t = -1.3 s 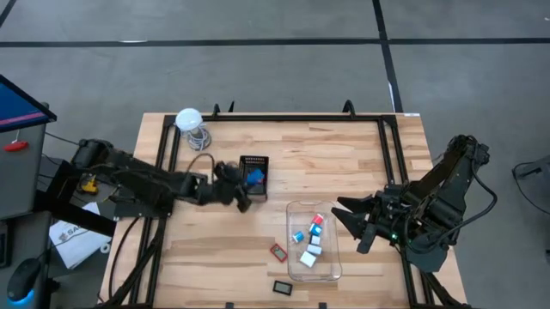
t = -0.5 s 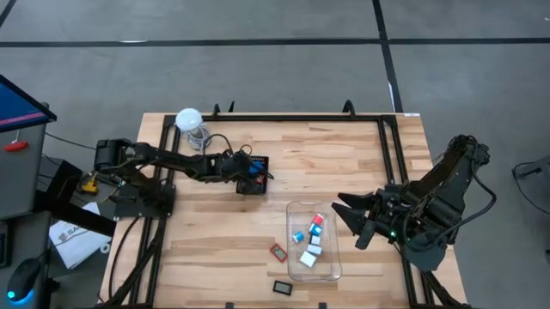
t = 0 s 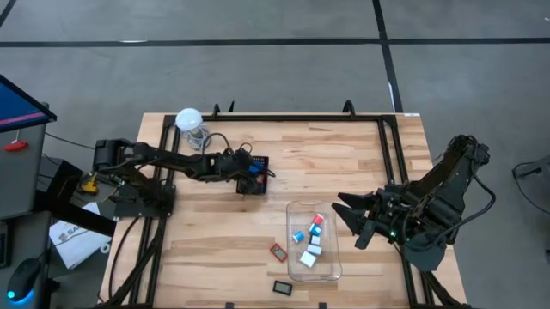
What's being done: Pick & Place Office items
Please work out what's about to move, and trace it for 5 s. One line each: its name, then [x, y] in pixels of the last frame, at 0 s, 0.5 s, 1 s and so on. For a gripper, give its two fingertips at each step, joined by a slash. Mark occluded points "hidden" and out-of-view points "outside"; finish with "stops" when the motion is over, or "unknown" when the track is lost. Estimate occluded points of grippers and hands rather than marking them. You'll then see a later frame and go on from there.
red rectangular stamp: [278, 252] [278, 252] [278, 252] [278, 252] [273, 249] [267, 245] [261, 242] [257, 200] [257, 187] [258, 180] [256, 181]
robot's left gripper: [250, 164]/[257, 172] [266, 206]/[261, 221] [273, 237]/[263, 255] [278, 243]/[269, 259] [282, 248]/[273, 263] [279, 250]/[275, 258] [260, 239]/[258, 247] [255, 197]/[257, 206] [252, 167]/[255, 173] [253, 179]/[256, 186] [253, 179]/[257, 187]

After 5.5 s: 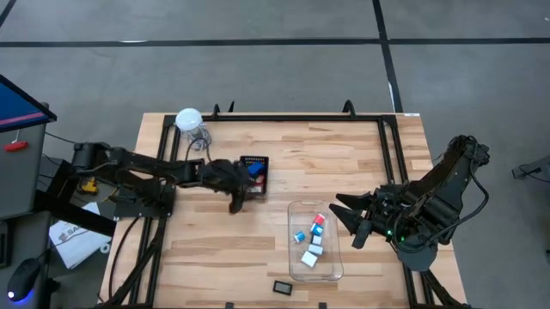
black rectangular stamp: [283, 288] [283, 288] [283, 288] [283, 288] [284, 287] [283, 282] [271, 258] [260, 234] [253, 203] [254, 177] [253, 179]
robot's left gripper: [257, 186]/[257, 199] [241, 255]/[231, 271] [260, 270]/[251, 288] [277, 276]/[270, 294] [281, 275]/[275, 292] [279, 283]/[276, 292] [275, 280]/[272, 289] [254, 244]/[254, 252] [247, 197]/[250, 203] [248, 176]/[252, 182] [245, 179]/[249, 185]
robot's right gripper: [330, 204]/[336, 195] [329, 205]/[336, 196] [329, 213]/[334, 204] [329, 219]/[334, 209] [329, 222]/[334, 212] [329, 222]/[334, 212] [329, 222]/[334, 212] [329, 219]/[334, 209] [328, 214]/[333, 204] stops

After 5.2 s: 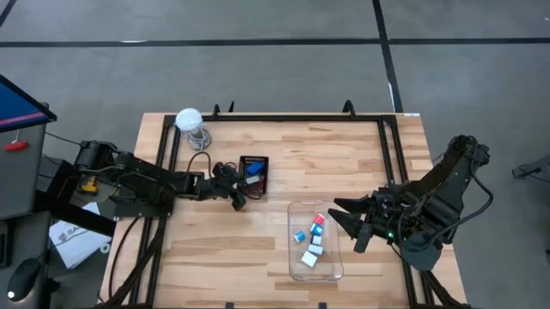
robot's left gripper: [245, 178]/[249, 185] [251, 175]/[255, 184] [253, 179]/[257, 189] [233, 181]/[233, 188] [220, 182]/[219, 189] [217, 187]/[215, 193] [218, 185]/[217, 190] stops
robot's right gripper: [328, 209]/[334, 200] [328, 210]/[334, 200] [328, 210]/[334, 200] [328, 208]/[334, 199] [326, 202]/[331, 194] [322, 194]/[329, 187] [317, 189]/[324, 182] [289, 180]/[295, 166] [287, 183]/[284, 167] [325, 182]/[322, 168] [342, 181]/[341, 169]

